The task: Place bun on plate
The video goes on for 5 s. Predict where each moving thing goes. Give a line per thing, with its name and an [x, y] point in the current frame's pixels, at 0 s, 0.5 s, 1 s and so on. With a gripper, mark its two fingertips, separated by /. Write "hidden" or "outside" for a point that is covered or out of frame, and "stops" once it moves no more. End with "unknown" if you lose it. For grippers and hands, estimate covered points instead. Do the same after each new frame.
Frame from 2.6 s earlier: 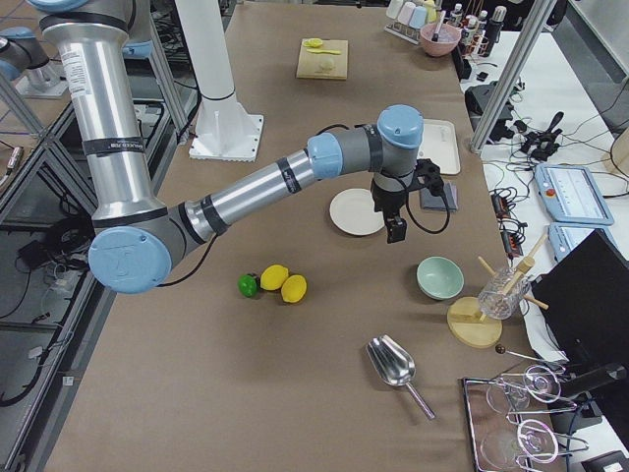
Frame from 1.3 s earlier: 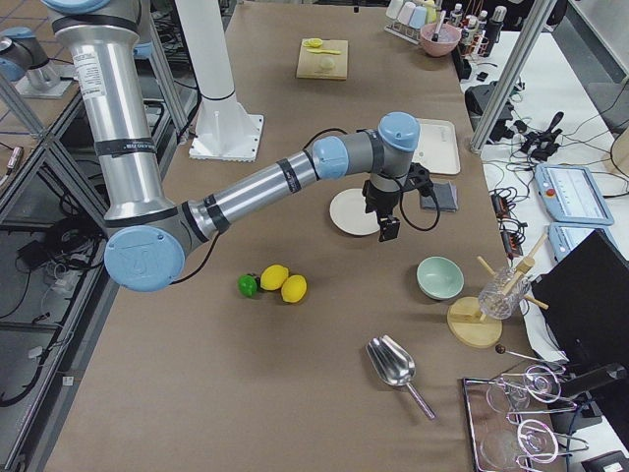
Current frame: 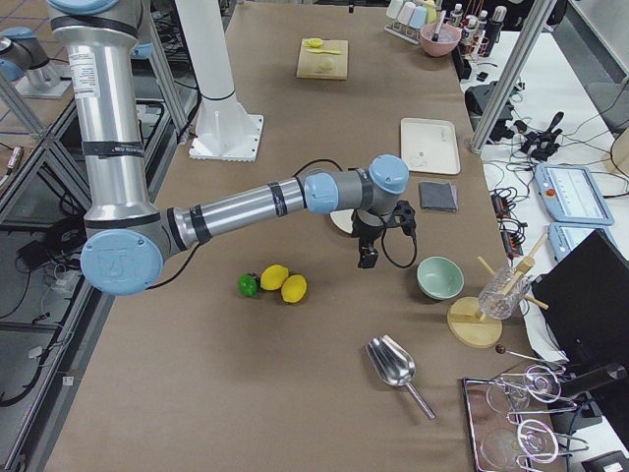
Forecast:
round cream plate: [357, 211] [357, 211] [357, 210] [357, 208] [353, 189] [346, 155] [339, 137] [331, 134] stops
small pale bun: [326, 65] [326, 65] [326, 65] [326, 65] [326, 65] [326, 65] [326, 65] [326, 65] [326, 65] [326, 65] [326, 82]
robot's left gripper: [351, 5]/[350, 11] [352, 3]/[351, 10] [352, 3]/[352, 10] [352, 3]/[351, 9] [353, 3]/[353, 9] [355, 5]/[356, 12] [345, 27]/[346, 35] [336, 48]/[338, 56] [329, 58]/[330, 67] [327, 63]/[327, 66] [332, 73]/[333, 75]
robot's right gripper: [355, 237]/[362, 265] [360, 234]/[365, 260] [351, 223]/[353, 243] [357, 225]/[358, 234] [365, 214]/[365, 215] [358, 168]/[357, 169] [334, 150]/[334, 151] [331, 150]/[331, 151] [333, 146]/[332, 152] [338, 135]/[336, 155] [360, 140]/[357, 162]

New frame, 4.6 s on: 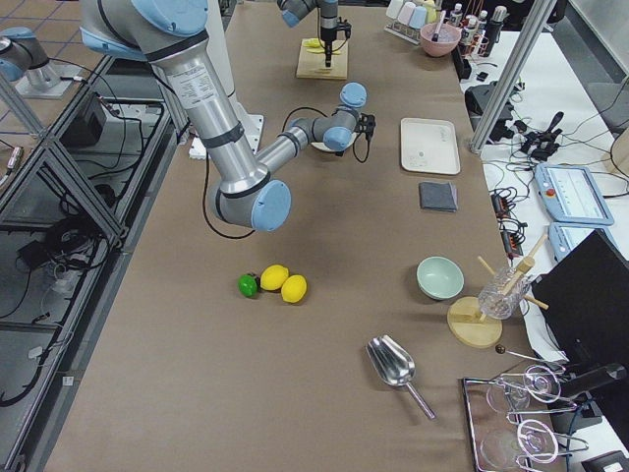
small pale bun: [326, 65] [325, 88] [324, 111] [323, 132] stops
robot's left gripper: [328, 64]/[328, 65] [333, 79]/[334, 81] [329, 111]/[329, 114] [323, 129]/[324, 134] [323, 132]/[324, 137] [329, 118]/[332, 131] [353, 70]/[353, 82] [373, 14]/[369, 24] outside/[363, 2] outside outside
robot's right gripper: [341, 134]/[338, 154] [365, 148]/[362, 170] [374, 174]/[372, 198] [372, 185]/[371, 209] [372, 187]/[370, 211] [373, 188]/[371, 212] [390, 201]/[390, 228] [396, 246]/[402, 276] [376, 286]/[386, 319] stops

